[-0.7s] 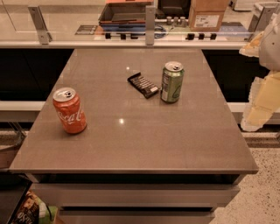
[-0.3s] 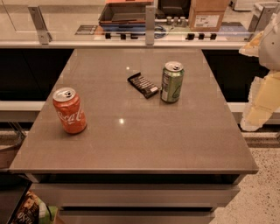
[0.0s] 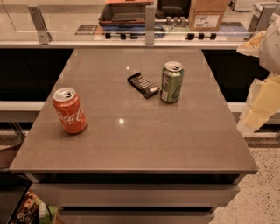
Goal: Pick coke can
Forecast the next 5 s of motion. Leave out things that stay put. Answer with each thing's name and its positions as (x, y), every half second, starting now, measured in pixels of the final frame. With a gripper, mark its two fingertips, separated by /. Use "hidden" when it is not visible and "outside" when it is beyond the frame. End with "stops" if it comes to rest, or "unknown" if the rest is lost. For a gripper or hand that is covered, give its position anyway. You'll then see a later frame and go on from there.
robot gripper with yellow fingers: (242, 130)/(238, 50) (216, 131)/(216, 50) (185, 129)/(187, 52) (158, 129)/(163, 57) (128, 130)/(143, 62) (107, 131)/(130, 65) (104, 127)/(126, 65) (98, 129)/(121, 71) (89, 133)/(112, 75) (77, 136)/(101, 79) (69, 136)/(90, 82)

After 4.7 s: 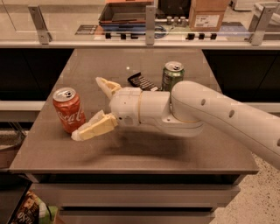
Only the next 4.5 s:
red Coca-Cola can: (70, 111) (70, 111) (70, 111) (68, 112) (65, 113) (65, 114) (64, 112) (63, 106) (60, 94) (56, 81)
robot gripper with yellow fingers: (74, 137)/(97, 80) (67, 136)/(87, 84) (60, 135)/(77, 88) (54, 130)/(67, 95) (53, 125)/(63, 99) (52, 124)/(62, 99) (51, 122)/(61, 98) (50, 116)/(60, 91) (48, 105)/(57, 78) (44, 94)/(54, 66)

